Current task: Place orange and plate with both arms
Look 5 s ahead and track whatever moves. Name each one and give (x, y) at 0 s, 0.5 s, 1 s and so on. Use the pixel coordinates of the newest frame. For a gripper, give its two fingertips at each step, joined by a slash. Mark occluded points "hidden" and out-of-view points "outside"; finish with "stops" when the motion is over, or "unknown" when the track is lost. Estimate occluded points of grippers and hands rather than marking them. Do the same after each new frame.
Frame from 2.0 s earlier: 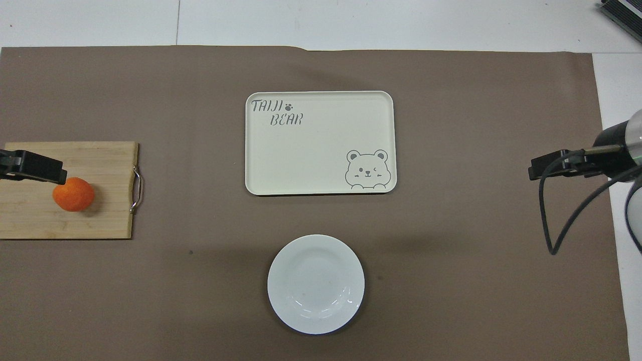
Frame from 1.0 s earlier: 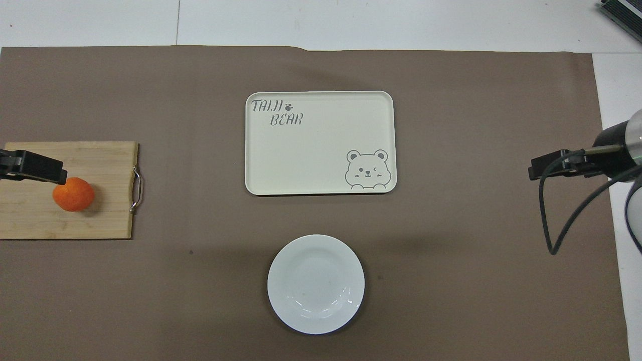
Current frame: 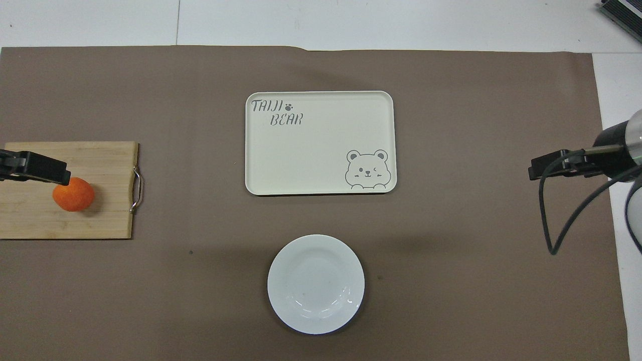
robot's left gripper: (62, 177)/(2, 173) (61, 177)/(1, 173) (61, 177)/(0, 173) (60, 177)/outside (57, 177)/outside (47, 178)/outside (36, 171)/outside (39, 170)/outside (50, 172)/(2, 177) (63, 171)/(20, 180) (70, 168)/(31, 181)

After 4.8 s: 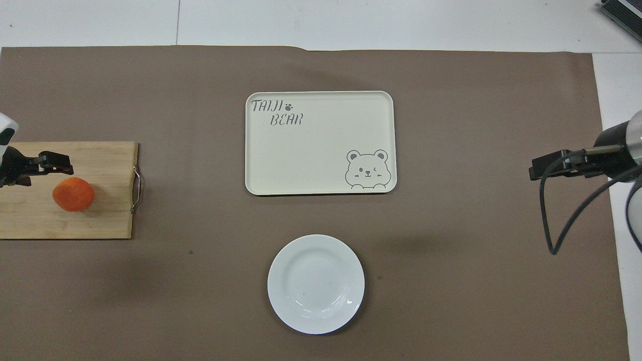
orange: (73, 195) (73, 195) (73, 195) (73, 195) (73, 195) (73, 195) (73, 198) (77, 195) (113, 196) (195, 213) (279, 248)
robot's left gripper: (67, 170)/(27, 181) (72, 167)/(34, 182) (79, 172)/(43, 190) (84, 175)/(49, 192) (82, 176)/(50, 192) (80, 179)/(54, 191) (82, 183)/(56, 195) (76, 174)/(46, 185) (160, 184)/(128, 189) (252, 205)/(220, 207) (311, 241)/(282, 244)

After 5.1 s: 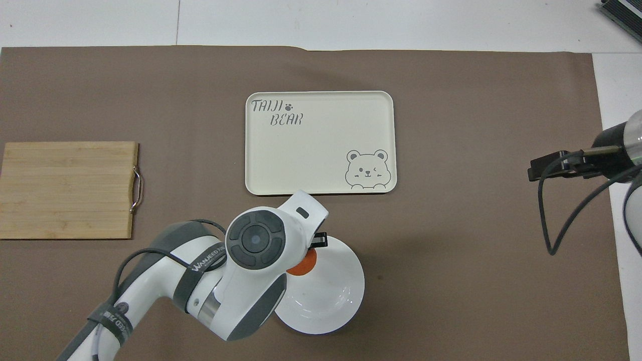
orange: (300, 260) (308, 268) (310, 269) (313, 264) (314, 261) (313, 261) (313, 261) (312, 261) (302, 260) (300, 260) (289, 263)
white round plate: (316, 284) (316, 284) (316, 284) (316, 284) (316, 284) (316, 284) (316, 284) (314, 284) (305, 283) (303, 283) (307, 271)
robot's left gripper: (316, 247)/(287, 250) (318, 251)/(292, 257) (322, 251)/(289, 258) (324, 249)/(288, 257) (289, 210)/(248, 219) (192, 170)/(142, 171) (102, 181)/(44, 173) (83, 202)/(27, 192) (82, 192)/(25, 182) (73, 181)/(14, 176) (74, 181)/(16, 177)
robot's right gripper: (584, 173)/(532, 175) (567, 183)/(517, 186) (510, 206)/(469, 207) (451, 226)/(417, 226) (421, 238)/(394, 241) (386, 254)/(362, 256) (372, 270)/(351, 272) (354, 276)/(339, 277) (341, 279)/(339, 279) (346, 277)/(344, 277) (346, 266)/(344, 266)

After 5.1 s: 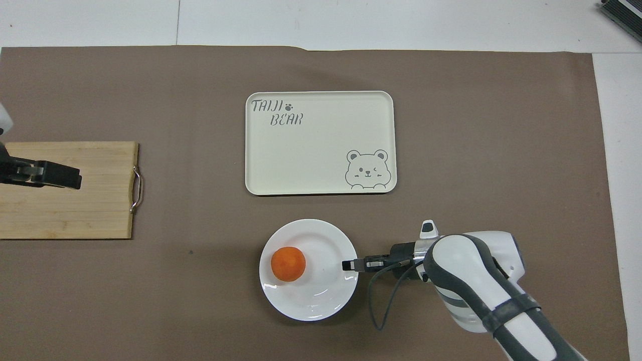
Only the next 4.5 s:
orange: (288, 264) (305, 235) (297, 171) (297, 147) (307, 134) (309, 144) (311, 156) (314, 158) (308, 154) (309, 155)
white round plate: (308, 270) (318, 236) (316, 177) (317, 148) (323, 143) stops
robot's left gripper: (74, 181)/(16, 177) (69, 175)/(9, 171) (67, 162)/(7, 158) (69, 161)/(9, 157) (68, 161)/(8, 157) (64, 161)/(4, 158) stops
robot's right gripper: (346, 264)/(345, 264) (356, 221)/(354, 220) (351, 176)/(350, 176) (352, 154)/(351, 153) (364, 145)/(357, 139) (389, 136)/(370, 128) (428, 129)/(401, 128) (505, 150)/(470, 152) (569, 166)/(523, 166) (610, 170)/(556, 169)

